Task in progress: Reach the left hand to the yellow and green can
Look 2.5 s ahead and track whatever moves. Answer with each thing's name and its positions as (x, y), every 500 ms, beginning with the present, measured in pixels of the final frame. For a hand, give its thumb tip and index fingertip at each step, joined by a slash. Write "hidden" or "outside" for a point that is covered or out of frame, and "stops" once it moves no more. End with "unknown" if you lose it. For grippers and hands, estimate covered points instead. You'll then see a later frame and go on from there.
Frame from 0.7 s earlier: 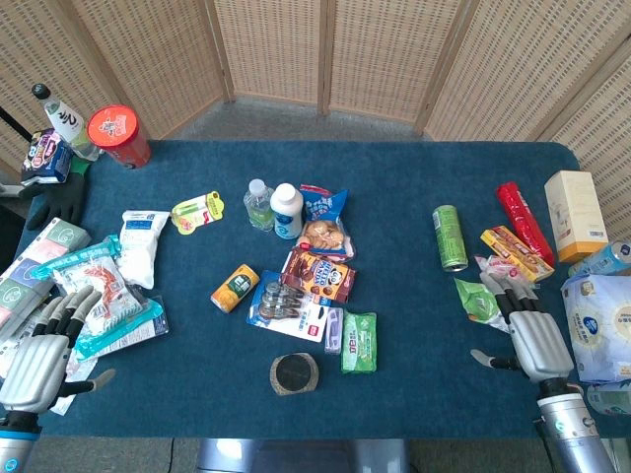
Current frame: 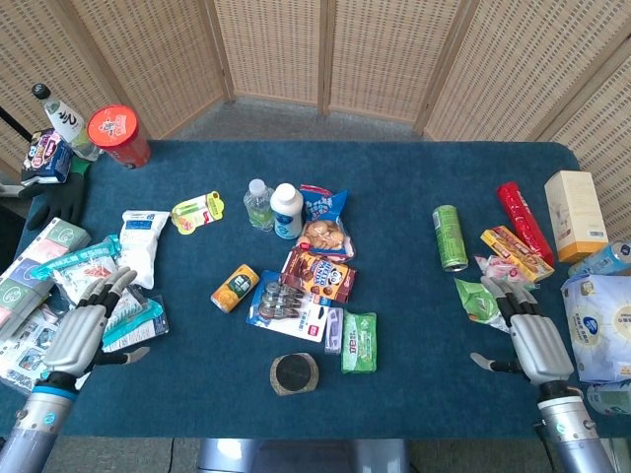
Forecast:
yellow and green can: (235, 288) (235, 288) (235, 288) (235, 292) (202, 274) (158, 260)
left hand: (148, 349)/(135, 272) (207, 329)/(202, 259) (242, 321)/(239, 259) (235, 310)/(237, 265) (203, 294)/(202, 247) (161, 283)/(149, 228)
right hand: (471, 355)/(482, 277) (481, 353)/(494, 277) (493, 353)/(511, 276) (504, 355)/(530, 277) (496, 356)/(519, 278) (479, 354)/(499, 277)

